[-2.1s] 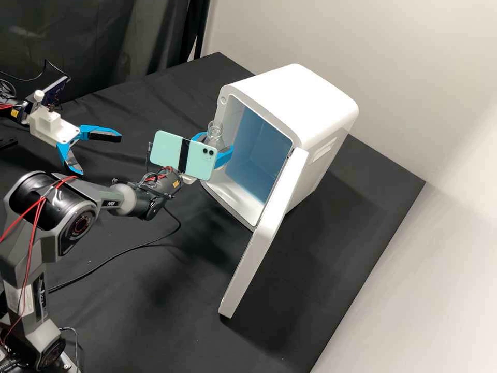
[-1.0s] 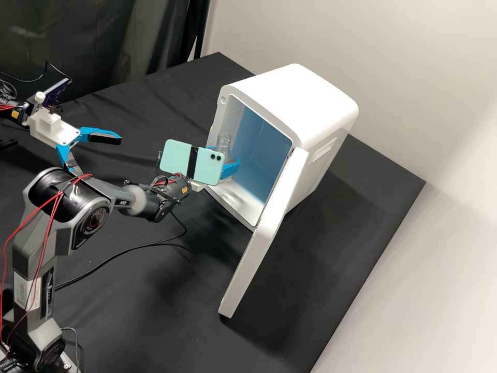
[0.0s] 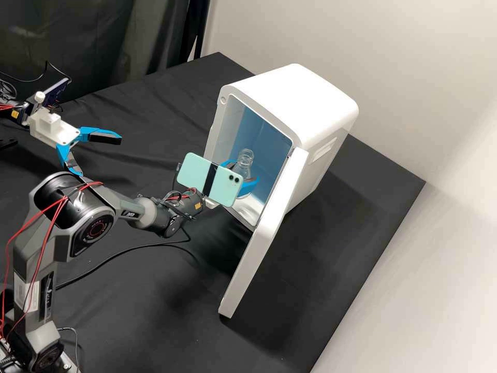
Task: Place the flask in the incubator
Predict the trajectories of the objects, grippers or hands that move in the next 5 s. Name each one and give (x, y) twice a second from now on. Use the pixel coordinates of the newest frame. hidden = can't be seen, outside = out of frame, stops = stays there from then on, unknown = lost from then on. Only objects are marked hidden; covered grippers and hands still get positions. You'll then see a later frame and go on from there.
clear glass flask: (241, 175) (243, 172) (247, 169) (253, 166) (260, 163) (265, 162) (269, 161) (269, 161) (264, 167) (258, 174) (256, 173)
robot's right gripper: (248, 188) (250, 181) (253, 180) (261, 178) (269, 173) (277, 172) (279, 174) (278, 172) (268, 178) (265, 183) (262, 184)

